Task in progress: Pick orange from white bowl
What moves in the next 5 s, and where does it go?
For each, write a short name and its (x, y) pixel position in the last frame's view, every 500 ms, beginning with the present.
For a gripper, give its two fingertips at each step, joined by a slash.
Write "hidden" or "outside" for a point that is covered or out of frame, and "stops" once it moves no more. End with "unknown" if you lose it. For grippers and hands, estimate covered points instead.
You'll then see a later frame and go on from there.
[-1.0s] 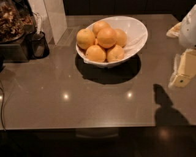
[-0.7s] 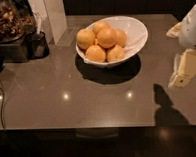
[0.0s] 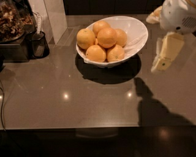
robot gripper: (154, 71)/(148, 21) (137, 56)/(128, 6) (132, 51)/(125, 2) (124, 45)/(120, 2) (116, 41)/(113, 4) (111, 43)/(109, 8) (109, 44)/(109, 11) (108, 45)/(108, 14) (106, 47)/(107, 19) (105, 45)/(105, 23) (104, 43)/(103, 26)

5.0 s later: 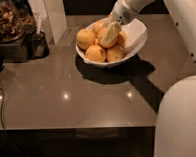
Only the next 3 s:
orange: (107, 37) (107, 38) (107, 38) (106, 37) (107, 35) (117, 35) (128, 36)
robot gripper: (104, 43)/(103, 26) (103, 46)/(104, 27) (102, 50)/(105, 27) (102, 48)/(105, 27) (103, 45)/(104, 25) (112, 47)/(114, 24) (121, 49)/(123, 23)

